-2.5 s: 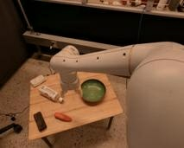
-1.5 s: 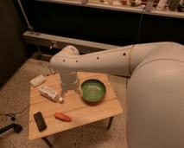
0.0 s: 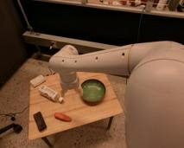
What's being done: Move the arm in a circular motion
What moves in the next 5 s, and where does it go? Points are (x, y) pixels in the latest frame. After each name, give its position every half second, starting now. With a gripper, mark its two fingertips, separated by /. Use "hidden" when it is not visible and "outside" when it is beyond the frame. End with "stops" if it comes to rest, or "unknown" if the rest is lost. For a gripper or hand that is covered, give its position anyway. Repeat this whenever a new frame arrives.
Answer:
robot's right gripper: (64, 97)/(82, 95) (65, 96)/(82, 94) (71, 94)/(88, 93) (78, 89)/(95, 89) (79, 76)/(95, 76) (70, 62)/(86, 61) (52, 60)/(68, 57) (35, 79)/(51, 71) (39, 97)/(55, 86) (60, 108)/(76, 98) (76, 92)/(93, 86)

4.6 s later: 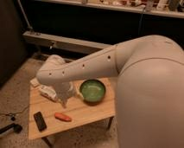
robot's right gripper: (65, 108)/(81, 99) (77, 88)/(93, 82) (71, 69)/(87, 64) (42, 60)/(58, 54) (26, 80)/(42, 68) (53, 102)/(68, 89) (75, 103)/(90, 94) (87, 85)/(103, 80) (75, 67)/(90, 63) (46, 66)/(62, 60) (33, 85)/(50, 74)

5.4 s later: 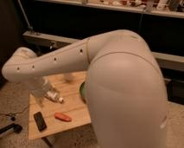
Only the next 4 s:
robot's right gripper: (42, 107)/(58, 93) (68, 116)/(83, 103) (87, 94)/(102, 86) (76, 68)/(92, 62) (50, 61)/(66, 53) (35, 80)/(50, 68) (51, 105)/(64, 89) (75, 104)/(88, 92) (91, 85)/(105, 76)

